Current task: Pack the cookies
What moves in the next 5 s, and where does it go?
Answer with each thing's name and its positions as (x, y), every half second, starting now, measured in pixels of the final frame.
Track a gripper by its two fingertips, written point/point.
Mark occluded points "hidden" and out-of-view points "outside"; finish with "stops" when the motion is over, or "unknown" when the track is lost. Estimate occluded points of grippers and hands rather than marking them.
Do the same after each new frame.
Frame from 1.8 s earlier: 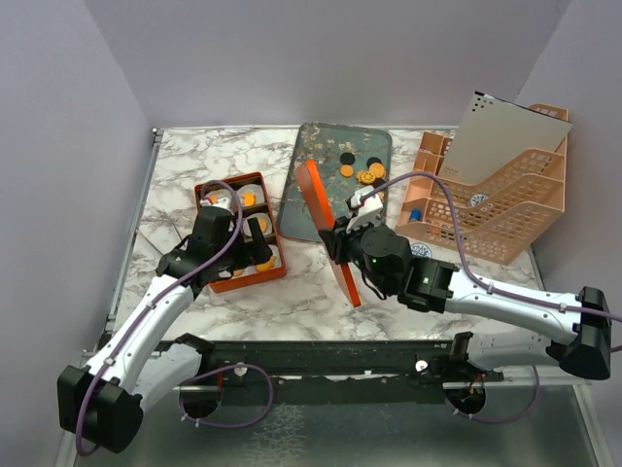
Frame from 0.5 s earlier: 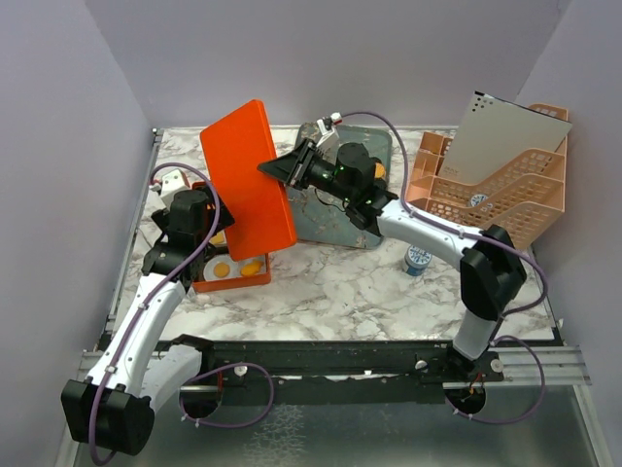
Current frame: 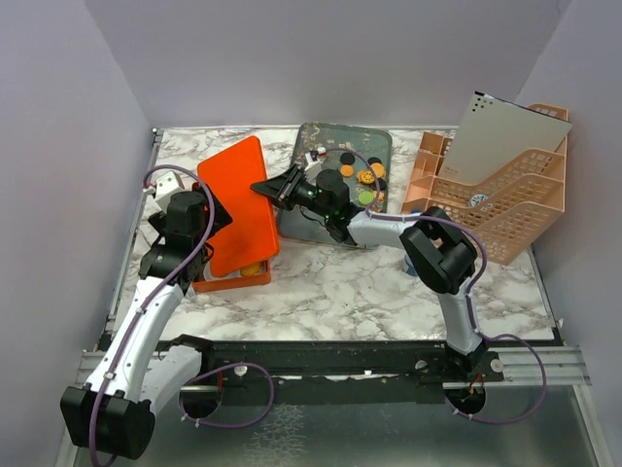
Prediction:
orange tin lid: (238, 206) (224, 219) (220, 223) (226, 226) (229, 226) (236, 226) (239, 226) (240, 228) stops
orange cookie tin: (227, 235) (227, 235) (228, 235) (229, 235) (230, 235) (237, 235) (240, 235) stops
robot's left gripper: (186, 226)/(218, 207) (170, 232)/(196, 209) (177, 240)/(200, 216) (187, 248)/(210, 226) (192, 248)/(215, 227) (201, 253)/(226, 235) (203, 260)/(229, 241) (205, 265)/(227, 248) (208, 269)/(225, 255) (204, 276)/(225, 257) (207, 277)/(225, 260)
robot's right gripper: (251, 189)/(252, 191) (239, 199)/(240, 201) (239, 208)/(240, 210) (248, 210)/(254, 218) (252, 215)/(265, 221) (266, 229)/(282, 231) (277, 243)/(286, 243) (281, 250)/(288, 249) (280, 254)/(287, 252) (280, 257)/(289, 255) (282, 269)/(287, 268)

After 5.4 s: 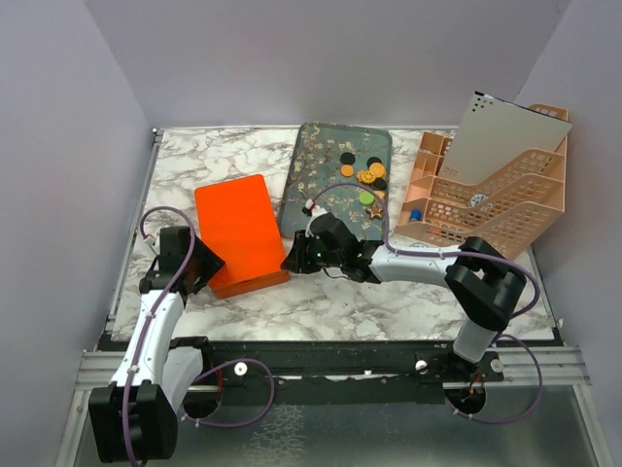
robot's left gripper: (211, 276)/(224, 262) (217, 277)/(237, 259) (192, 236)/(216, 216) (194, 218)/(211, 203) (203, 230)/(214, 220) (205, 238)/(216, 228) (186, 196)/(214, 179) (206, 163)/(234, 157) (229, 181)/(253, 176) (234, 178)/(256, 174) (234, 180)/(256, 176)
robot's right gripper: (285, 268)/(289, 267) (294, 264)/(299, 263) (293, 260)/(306, 257) (287, 247)/(301, 242) (290, 253)/(302, 250) (295, 262)/(300, 261) (298, 264)/(305, 261) (297, 261)/(306, 256) (294, 264)/(307, 256) (291, 266)/(305, 260) (290, 270)/(296, 268)

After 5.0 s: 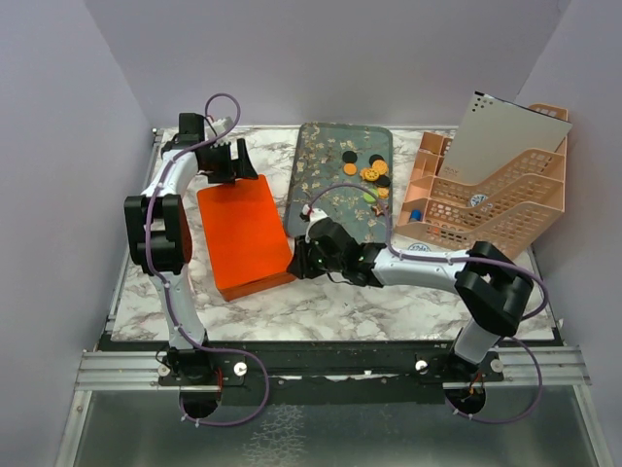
orange tin lid: (244, 232) (246, 232) (246, 234) (249, 246) (257, 269) (259, 275) (260, 272) (264, 259) (272, 257) (278, 262) (282, 264)
orange cookie tin: (247, 239) (248, 239) (248, 241) (251, 253) (258, 274) (260, 280) (261, 277) (265, 265) (273, 263) (279, 268) (283, 269)
robot's left gripper: (234, 180)/(257, 177) (229, 180)/(253, 177) (222, 175)/(248, 176) (224, 197)/(251, 194) (228, 220)/(255, 211) (226, 219)/(253, 210) (227, 219)/(254, 210) (228, 214)/(255, 207) (224, 225)/(252, 218) (227, 233)/(255, 226) (231, 235)/(260, 229)
robot's right gripper: (290, 271)/(296, 269) (312, 286)/(322, 282) (306, 284)/(321, 278) (306, 280)/(322, 274) (310, 294)/(329, 290) (318, 320)/(336, 298) (314, 313)/(337, 293) (321, 290)/(349, 278) (336, 276)/(366, 270) (337, 266)/(367, 267) (326, 283)/(352, 289)

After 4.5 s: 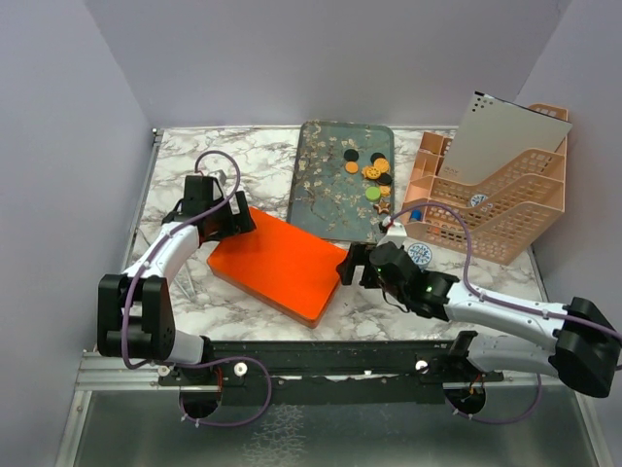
orange tin lid: (278, 262) (282, 264) (280, 263) (271, 261) (269, 262) (266, 261) (264, 261) (262, 259) stops
orange cookie tin: (279, 268) (283, 269) (281, 269) (272, 267) (270, 268) (267, 267) (265, 267) (263, 265) stops
robot's left gripper: (226, 233)/(255, 226) (231, 235)/(260, 229) (229, 234)/(259, 230) (219, 233)/(251, 229) (216, 234)/(248, 230) (219, 236)/(251, 232) (215, 232)/(247, 227) (225, 234)/(256, 229) (189, 226)/(219, 211) (190, 238)/(214, 226) (200, 230)/(225, 219)
robot's right gripper: (338, 267)/(369, 267) (327, 281)/(354, 286) (314, 288)/(335, 293) (311, 285)/(327, 288) (308, 286)/(326, 288) (310, 296)/(327, 297) (312, 286)/(318, 287) (310, 280)/(326, 281) (323, 242)/(344, 245) (319, 245)/(335, 248) (336, 237)/(358, 239)

